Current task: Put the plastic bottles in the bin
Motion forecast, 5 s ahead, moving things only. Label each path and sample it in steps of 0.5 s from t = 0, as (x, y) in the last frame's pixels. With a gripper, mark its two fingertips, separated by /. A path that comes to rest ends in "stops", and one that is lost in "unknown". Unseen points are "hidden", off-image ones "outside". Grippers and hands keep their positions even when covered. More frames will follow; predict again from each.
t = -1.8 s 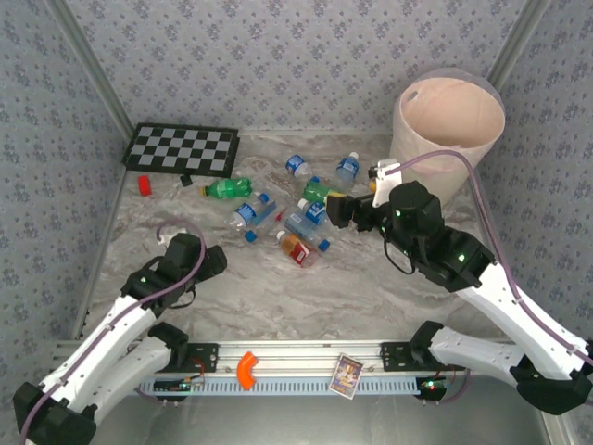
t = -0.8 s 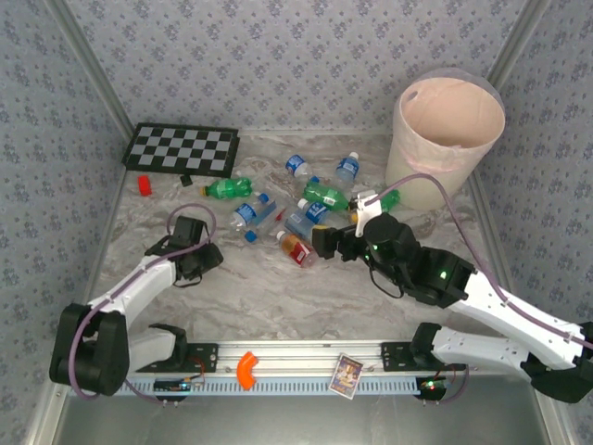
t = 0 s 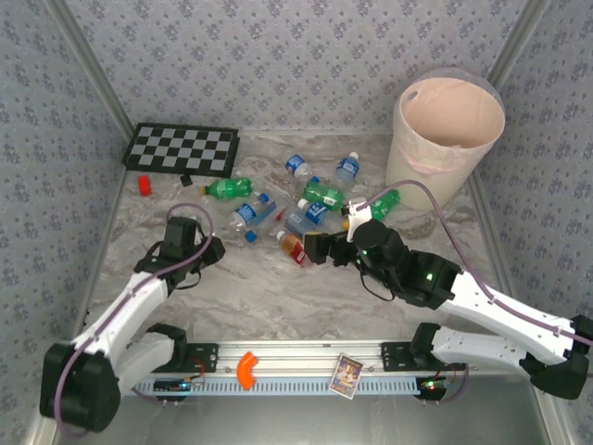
clear unlabelled bottle with white cap: (189, 232) (251, 223) (286, 230) (291, 232) (305, 225) (370, 179) (461, 111) hidden hidden hidden hidden
robot's left gripper: (211, 251)/(219, 247) (245, 253)/(253, 254) (275, 259)/(282, 263) (278, 260)/(285, 265) (268, 252)/(291, 267) (252, 244)/(281, 260) (251, 245)/(280, 260) (245, 244)/(274, 259) (241, 247)/(271, 261) (241, 250)/(271, 263) (241, 253)/(273, 263)
robot's right gripper: (309, 234)/(342, 226) (291, 233)/(322, 224) (288, 226)/(314, 222) (288, 221)/(309, 221) (294, 219)/(310, 220) (384, 135)/(403, 143) (473, 94)/(493, 109) (493, 86)/(511, 103) (480, 85)/(512, 111) (446, 100)/(481, 121) (376, 160)/(411, 169)

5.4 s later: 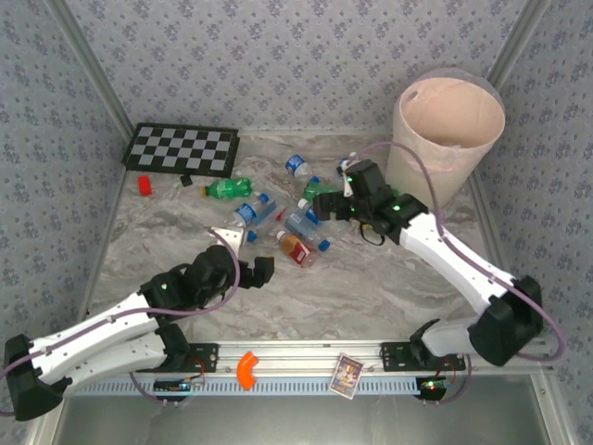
bottle with red and orange label: (296, 249) (296, 249) (296, 249) (291, 252) (293, 238) (302, 213) (368, 153) (421, 114) (435, 98) (433, 127) (432, 135)
robot's left gripper: (236, 250)/(268, 257) (226, 248)/(259, 254) (221, 248)/(254, 253) stops
robot's right gripper: (320, 203)/(353, 199) (284, 232)/(309, 219) (286, 253)/(309, 236) (284, 267)/(305, 250) (283, 262)/(299, 248) (288, 228)/(306, 218) (355, 151)/(373, 155) (418, 105)/(428, 120) (430, 84)/(440, 109) (433, 77)/(447, 108) (399, 92)/(424, 116)

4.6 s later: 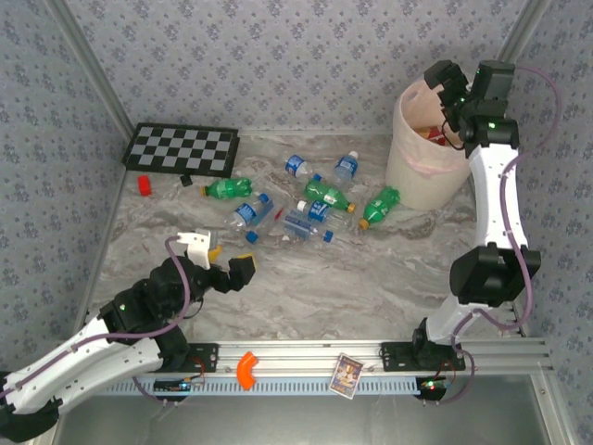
clear bottle with blue cap: (305, 228) (305, 228) (305, 228) (305, 228) (305, 228) (304, 229) (302, 234) (310, 231) (352, 193) (395, 154) (435, 117)
robot's left gripper: (221, 248)/(252, 255) (222, 249)/(253, 255) (225, 249)/(256, 256) (226, 249)/(257, 256) (223, 250)/(254, 257) (222, 250)/(253, 257) (222, 250)/(253, 257) (222, 250)/(253, 257) (222, 249)/(253, 256) (240, 238)/(270, 248) (259, 225)/(288, 237)
robot's right gripper: (433, 74)/(449, 105) (382, 104)/(410, 124) (334, 162)/(369, 163) (303, 219)/(329, 204) (285, 233)/(304, 213) (283, 234)/(299, 215) (284, 239)/(299, 221) (283, 235)/(294, 222) (300, 179)/(317, 170) (371, 122)/(391, 121) (445, 85)/(468, 92)

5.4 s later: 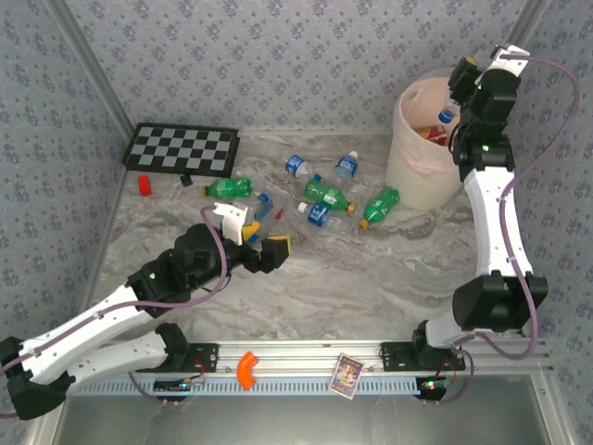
clear bottle with blue cap: (461, 94) (475, 87) (438, 139) hidden (441, 144) stops
green bottle with yellow cap: (380, 207) (380, 207) (380, 207) (380, 207) (380, 207) (380, 207) (380, 207) (380, 207) hidden (372, 196) (376, 163)
robot's right gripper: (473, 62)/(496, 73) (488, 55)/(510, 65) (473, 61)/(513, 76) (430, 80)/(470, 93) (371, 134)/(409, 139) (365, 182)/(398, 191) (364, 209)/(384, 218) (364, 217)/(379, 226) (364, 219)/(377, 226) (360, 215)/(369, 218) (365, 187)/(374, 189)

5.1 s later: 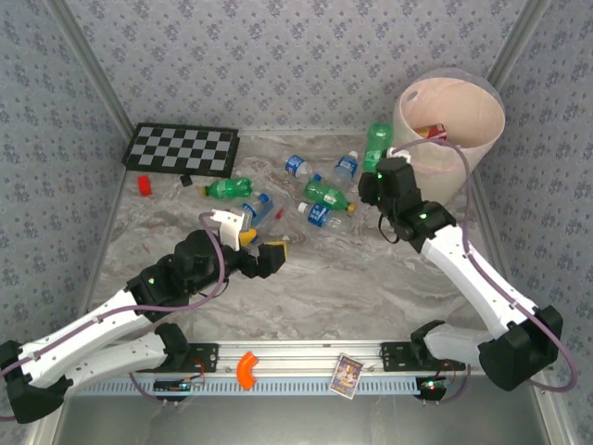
green bottle with yellow cap: (376, 156) (433, 103) (461, 86) (427, 121) stops
robot's right gripper: (368, 179)/(378, 181) (422, 125)/(430, 131) (437, 107)/(444, 115) (425, 91)/(449, 116) (387, 126)/(419, 141) (352, 186)/(385, 188) (339, 211)/(371, 211) (321, 214)/(351, 214) (314, 215)/(343, 213) (300, 229)/(330, 223) (305, 228)/(326, 224)

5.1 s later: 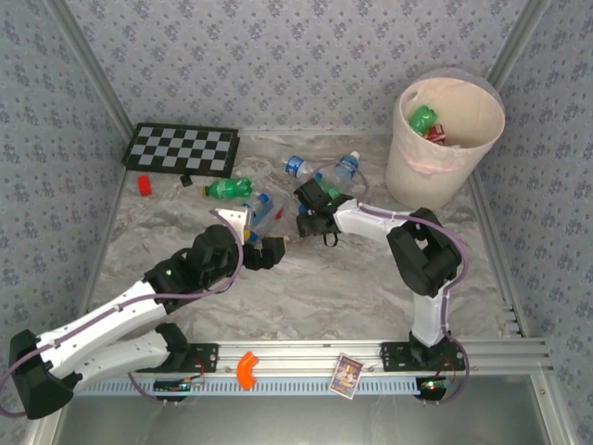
blue-labelled bottle with white cap: (310, 215) (302, 210) (353, 172) (405, 135) (434, 111) (458, 91) hidden (460, 139) stops
robot's right gripper: (307, 227)/(323, 224) (300, 220)/(316, 216) (325, 182)/(343, 181) (395, 140)/(408, 149) (439, 114)/(447, 129) (458, 90)/(460, 107) (452, 72)/(459, 106) (423, 68)/(444, 96) (345, 112)/(380, 120) (321, 158)/(356, 154) (324, 192)/(354, 189)

